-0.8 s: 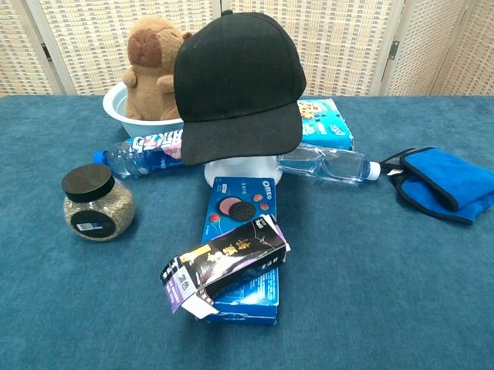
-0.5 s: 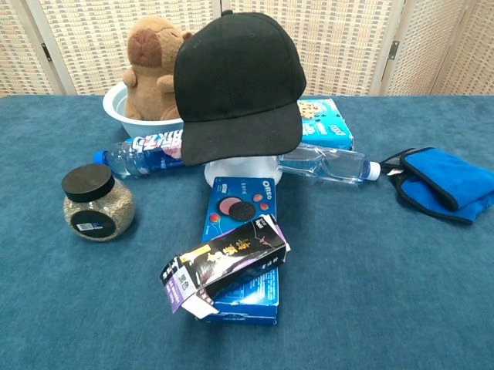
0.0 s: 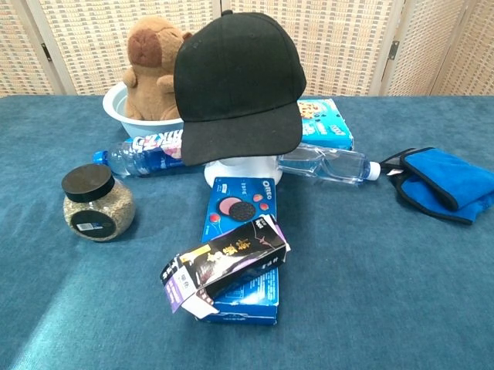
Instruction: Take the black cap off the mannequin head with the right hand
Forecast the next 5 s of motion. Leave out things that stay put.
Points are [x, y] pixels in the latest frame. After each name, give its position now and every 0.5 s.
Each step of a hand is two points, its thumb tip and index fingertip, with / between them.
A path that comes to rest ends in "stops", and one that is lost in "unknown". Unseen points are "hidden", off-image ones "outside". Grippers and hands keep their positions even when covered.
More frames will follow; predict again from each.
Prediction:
black baseball cap: [239, 90] [239, 90] [239, 90] [238, 90] [238, 89] [237, 85] [238, 68] [239, 50] [236, 27] [227, 9] [231, 0]
right robot hand: outside [431, 167]/[378, 100] [338, 174]/[286, 110] [293, 172]/[246, 118] [266, 170]/[230, 125] [250, 139]/[235, 121] [244, 95]/[233, 83] [238, 46]/[231, 40] [235, 0]/[231, 0] outside outside

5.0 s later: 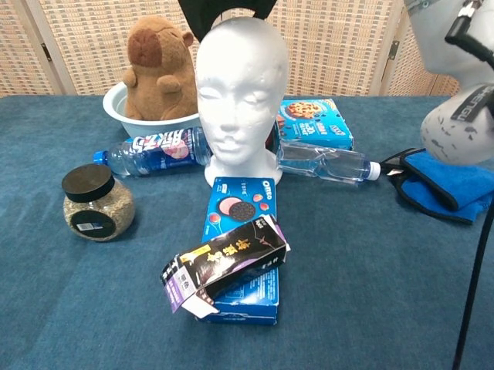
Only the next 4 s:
black baseball cap: [227, 0] [292, 0] [357, 13] [401, 48] [403, 87] [394, 118] [409, 132] [431, 143] [443, 167]
right robot hand: outside outside outside outside [449, 46]/[446, 38] [453, 119]/[443, 99] [470, 149]/[452, 93] [471, 98]/[492, 47] [486, 129]/[492, 81]

